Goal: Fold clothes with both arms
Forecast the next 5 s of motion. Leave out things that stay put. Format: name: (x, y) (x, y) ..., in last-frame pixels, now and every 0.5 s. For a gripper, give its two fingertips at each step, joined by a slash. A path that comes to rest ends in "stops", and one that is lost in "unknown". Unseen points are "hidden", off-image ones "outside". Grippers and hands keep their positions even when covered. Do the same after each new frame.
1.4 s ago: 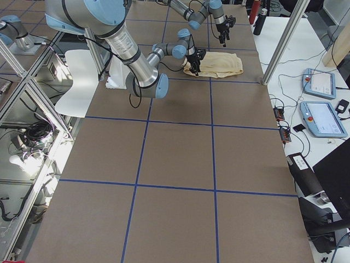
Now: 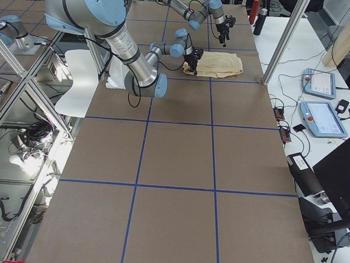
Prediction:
pale yellow shirt: (213, 65) (208, 69) (202, 74) (197, 79) stops
robot's right gripper: (196, 75)/(196, 75) (194, 80)/(194, 80) (179, 86)/(179, 86) (182, 85)/(181, 88) (204, 75)/(201, 83) (214, 78)/(211, 84) (214, 83)/(212, 89) (213, 86)/(211, 91) (209, 97)/(208, 101) (208, 89)/(207, 94) (194, 79)/(192, 85)

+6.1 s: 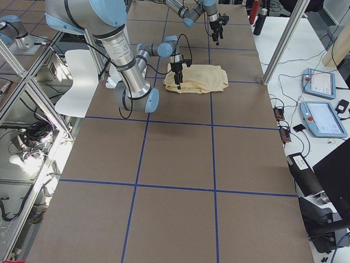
robot's left gripper: (222, 40)/(218, 46) (221, 40)/(217, 46) (216, 40)/(213, 45) (195, 51)/(194, 54) (177, 60)/(177, 63) (172, 65)/(172, 68) (169, 66)/(169, 69) stops
robot's right gripper: (182, 86)/(180, 90) (180, 94)/(178, 98) (183, 79)/(182, 86) (182, 76)/(180, 87) (180, 83)/(178, 95) (180, 84)/(178, 96) (180, 84)/(178, 96) (180, 84)/(178, 96) (181, 88)/(179, 100) (180, 85)/(176, 95) (177, 88)/(173, 96)

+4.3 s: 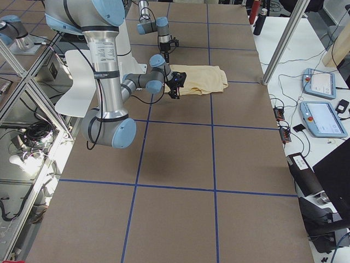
pale yellow shirt: (196, 80) (196, 80) (196, 80) (196, 80) (196, 80) (196, 80) (194, 79) (191, 77) (190, 75) stops
robot's left gripper: (168, 68)/(168, 68) (168, 68)/(168, 68) (168, 68)/(168, 68) (168, 68)/(168, 68) (168, 67)/(168, 68) (168, 67)/(168, 68) (168, 67)/(168, 67) (165, 63)/(165, 63) (155, 50)/(155, 50) (171, 53)/(171, 53) (190, 54)/(190, 54)
robot's right gripper: (182, 88)/(178, 98) (178, 87)/(173, 95) (177, 89)/(173, 96) (177, 90)/(174, 95) (176, 91)/(175, 94) (175, 91)/(174, 94) (174, 92)/(174, 92) (174, 87)/(174, 88) (166, 77)/(166, 77) (179, 74)/(179, 75) (193, 75)/(193, 75)

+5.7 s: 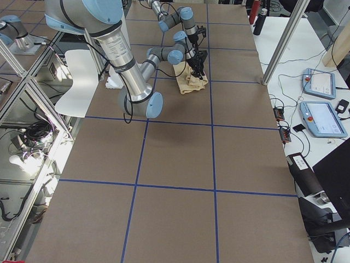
robot's left gripper: (198, 55)/(198, 58) (203, 46)/(201, 53) (204, 45)/(201, 51) (203, 43)/(201, 49) stops
robot's right gripper: (203, 77)/(202, 80) (200, 67)/(196, 75) (187, 70)/(183, 78) (194, 75)/(190, 82) (208, 72)/(205, 79) (210, 68)/(207, 76) (200, 71)/(197, 78) (198, 73)/(196, 79) (197, 75)/(196, 78) (199, 76)/(199, 76) (212, 78)/(212, 78)

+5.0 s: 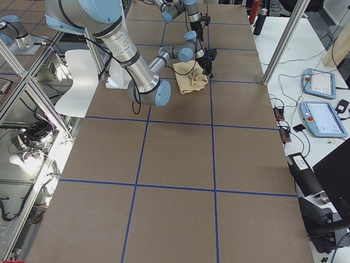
robot's left gripper: (202, 43)/(199, 48) (202, 42)/(199, 48) (201, 35)/(197, 41) (204, 12)/(198, 18) outside outside outside outside outside stops
robot's right gripper: (211, 78)/(211, 78) (217, 77)/(217, 77) (222, 76)/(221, 78) (212, 96)/(214, 106) (190, 138)/(193, 153) (164, 162)/(164, 181) (156, 169)/(155, 189) (154, 172)/(154, 192) (154, 172)/(154, 192) (152, 175)/(151, 195) (151, 177)/(150, 197)

